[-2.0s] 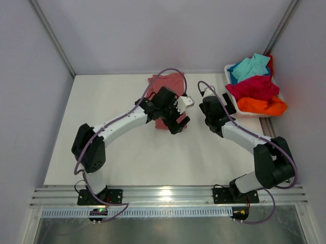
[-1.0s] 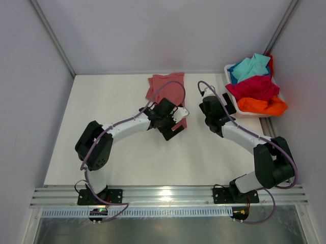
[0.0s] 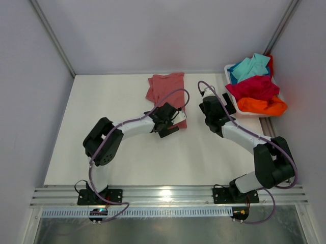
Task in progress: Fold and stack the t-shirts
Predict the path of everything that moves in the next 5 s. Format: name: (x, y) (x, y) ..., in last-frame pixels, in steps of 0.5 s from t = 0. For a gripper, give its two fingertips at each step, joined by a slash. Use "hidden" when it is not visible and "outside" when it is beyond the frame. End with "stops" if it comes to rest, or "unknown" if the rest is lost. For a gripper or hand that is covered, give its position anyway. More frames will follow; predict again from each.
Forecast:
salmon pink t-shirt: (168, 100) (168, 100) (168, 100) (168, 100) (168, 103) (168, 116) (172, 126) (170, 119) (162, 104) (161, 99) (162, 94)
robot's left gripper: (156, 116)/(163, 131) (160, 122)/(165, 137) (162, 117)/(165, 133) (164, 126)/(164, 130) (165, 132)/(165, 132) (166, 146)/(166, 146) (175, 134)/(175, 134) (168, 111)/(168, 111) (155, 94)/(155, 94) (157, 83)/(157, 84) (158, 79)/(159, 80)
robot's right gripper: (216, 112)/(232, 105) (216, 112)/(232, 105) (216, 112)/(232, 105) (216, 112)/(232, 105) (216, 112)/(232, 105) (217, 110)/(233, 104) (219, 107)/(236, 101) (219, 106)/(236, 101) (218, 107)/(235, 102) (217, 110)/(233, 104) (216, 111)/(232, 104)

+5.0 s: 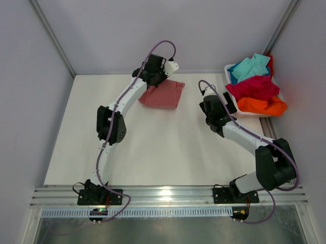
salmon pink t-shirt: (162, 94) (165, 91) (166, 92) (162, 101) (157, 111) (156, 114) (156, 112) (157, 107) (157, 109) (157, 111) (157, 113)
robot's left gripper: (158, 79)/(159, 80) (161, 74)/(161, 75) (162, 78)/(163, 78) (154, 82)/(154, 83) (151, 102)/(151, 102) (151, 106)/(152, 107) (158, 97)/(158, 97) (158, 86)/(159, 87) (160, 90)/(161, 91) (161, 92)/(162, 93) (157, 95)/(164, 102)
robot's right gripper: (216, 111)/(232, 104) (216, 112)/(232, 105) (215, 113)/(231, 106) (214, 113)/(230, 106) (214, 113)/(230, 106) (213, 115)/(229, 108) (213, 115)/(229, 108) (213, 115)/(229, 108) (213, 115)/(229, 108) (213, 116)/(228, 108) (210, 117)/(225, 109)

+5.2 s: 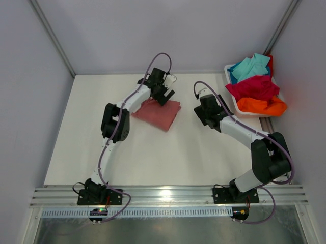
robot's left gripper: (154, 92)/(165, 103) (148, 74)/(161, 84) (144, 88)/(154, 92) (152, 102)/(157, 105) (154, 104)/(157, 106) (157, 112)/(160, 114) (171, 130)/(171, 129) (171, 122)/(171, 125) (169, 109)/(170, 111) (156, 116)/(158, 114) (157, 108)/(158, 107)
robot's right gripper: (209, 118)/(224, 109) (195, 105)/(210, 96) (168, 119)/(178, 108) (164, 127)/(173, 120) (168, 131)/(177, 125) (190, 108)/(206, 97) (202, 113)/(218, 104) (202, 113)/(218, 104) (202, 114)/(217, 105) (201, 115)/(217, 105) (200, 116)/(215, 107)

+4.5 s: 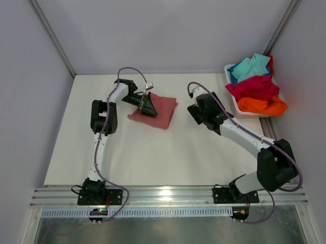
salmon pink t-shirt: (154, 110) (154, 111) (154, 112) (154, 113) (154, 114) (154, 114) (154, 114) (154, 114) (155, 113) (147, 110) (133, 106)
robot's left gripper: (156, 117)/(158, 114) (157, 107)/(159, 105) (159, 110)/(161, 106) (158, 111)/(162, 110) (147, 109)/(156, 116) (143, 106)/(156, 116) (148, 105)/(161, 117) (152, 104)/(163, 116) (152, 103)/(163, 115) (145, 101)/(157, 111) (127, 100)/(140, 109)

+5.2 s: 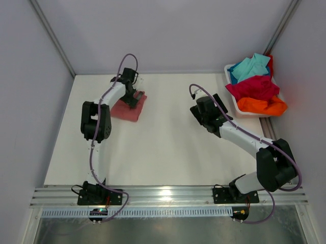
salmon pink t-shirt: (127, 105) (114, 102) (104, 99) (97, 96) (88, 96) stops
robot's left gripper: (118, 99)/(131, 107) (101, 95)/(114, 103) (89, 94)/(103, 101) (84, 92)/(99, 98) (75, 94)/(90, 98) (70, 96)/(85, 99) (80, 98)/(95, 100) (96, 73)/(113, 76) (113, 97)/(125, 99) (115, 100)/(127, 102) (114, 101)/(126, 104)

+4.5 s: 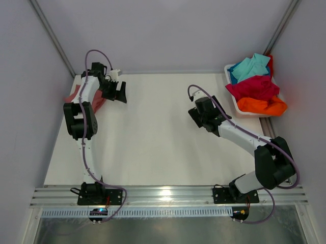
salmon pink t-shirt: (88, 98) (87, 97) (85, 96) (84, 95) (82, 95) stops
robot's left gripper: (115, 100)/(127, 102) (114, 101)/(126, 104) (112, 98)/(124, 101) (107, 94)/(120, 98) (102, 88)/(116, 92) (99, 85)/(113, 90) (96, 84)/(110, 89) (92, 84)/(106, 89) (93, 84)/(107, 89) (96, 84)/(110, 89) (118, 87)/(131, 93)

